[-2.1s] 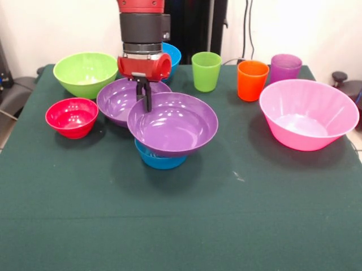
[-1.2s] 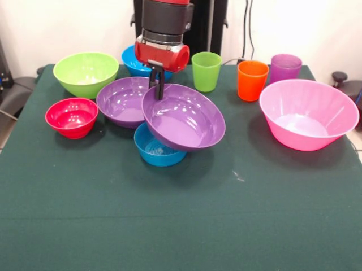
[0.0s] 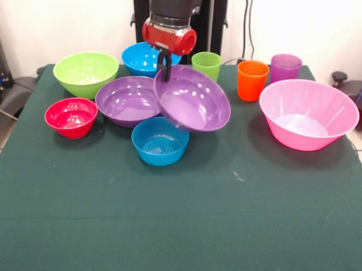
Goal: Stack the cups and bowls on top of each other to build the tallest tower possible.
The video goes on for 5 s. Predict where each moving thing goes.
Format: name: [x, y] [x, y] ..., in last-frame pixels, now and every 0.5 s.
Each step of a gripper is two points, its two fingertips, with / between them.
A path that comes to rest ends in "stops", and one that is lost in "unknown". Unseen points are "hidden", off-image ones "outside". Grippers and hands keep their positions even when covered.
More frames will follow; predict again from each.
purple shallow bowl: [192, 99] [207, 83] [194, 87] [187, 87] [185, 87] [184, 90] stops
gripper: [164, 80]/[164, 80] [180, 64]/[180, 64] [170, 68]/[170, 68] [157, 77]/[145, 69] [154, 78]/[142, 70] [174, 58]/[161, 49] [189, 36]/[175, 27] [194, 54]/[179, 45] [215, 83]/[200, 74] [226, 88]/[210, 80] [248, 84]/[229, 77]

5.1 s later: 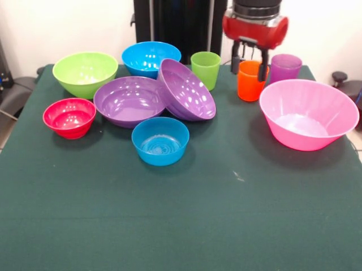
large pink bowl: [309, 115] [309, 115] [309, 115] [309, 115] [309, 115] [309, 115] [309, 115] [309, 115] [307, 114] [302, 112] [298, 111]
gripper: [255, 81]/[236, 75] [280, 80]/[259, 74] [270, 98]/[251, 91] [248, 109]/[231, 102] [247, 109]/[230, 102] [255, 98]/[236, 91] [268, 95]/[248, 89] [284, 98]/[265, 93] [287, 107]/[268, 102] [277, 115]/[259, 109] [274, 116]/[257, 110]

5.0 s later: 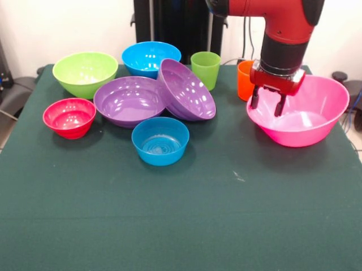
gripper: [274, 116]/[257, 110] [282, 110]/[263, 104] [276, 107]/[256, 101] [263, 109]/[244, 102] [263, 109]/[244, 102] [260, 110]/[242, 104] [251, 118]/[233, 112] [247, 121]/[229, 114] [255, 122]/[236, 119] [253, 120]/[232, 120] [294, 108]/[271, 112]

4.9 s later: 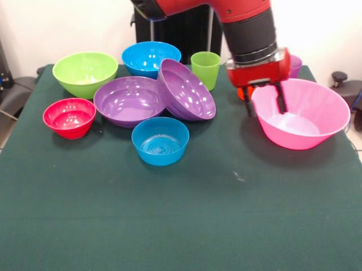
large pink bowl: [300, 113] [300, 113] [300, 113] [300, 113] [300, 113] [301, 112] [300, 112] [300, 112] [299, 113] [308, 118] [306, 119]
gripper: [280, 113]/[258, 116] [302, 104]/[280, 108] [299, 103]/[277, 108] [289, 105]/[267, 109] [285, 107]/[264, 111] [276, 110]/[257, 113] [274, 110]/[254, 113] [274, 110]/[254, 113] [269, 111]/[250, 114] [262, 112]/[243, 115] [260, 113]/[241, 116]

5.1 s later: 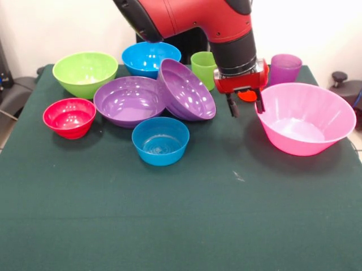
large pink bowl: [305, 119] [305, 119] [305, 119] [289, 109] [274, 100] [274, 99] [271, 103] [262, 106] [260, 107] [255, 110] [254, 112]
orange cup: [252, 81] [252, 81] [252, 81] [252, 81] [248, 78] hidden hidden [226, 67] stops
gripper: [260, 113]/[241, 116] [267, 112]/[248, 115] [274, 112]/[255, 115] [256, 114]/[239, 116] [249, 115]/[232, 117] [246, 115]/[229, 117] [237, 114]/[219, 116] [226, 114]/[208, 115] [219, 114]/[204, 114] [213, 113]/[212, 113] [212, 112]/[211, 112]

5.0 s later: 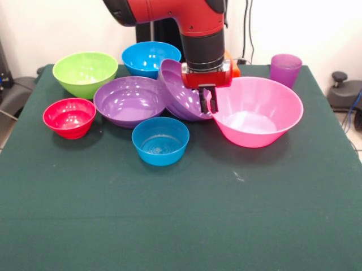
large pink bowl: [254, 112] [255, 110] [236, 113] [189, 101] [163, 95] [151, 101] [160, 109] [163, 112] [164, 113] stops
gripper: [212, 112]/[211, 113] [212, 104]/[211, 104] [197, 92]/[197, 92] [148, 78]/[148, 78] [122, 69]/[122, 69] [115, 74]/[115, 74] [129, 86]/[129, 86] [131, 90]/[131, 90] [132, 91]/[132, 91] [133, 96]/[133, 96] [131, 104]/[131, 104]

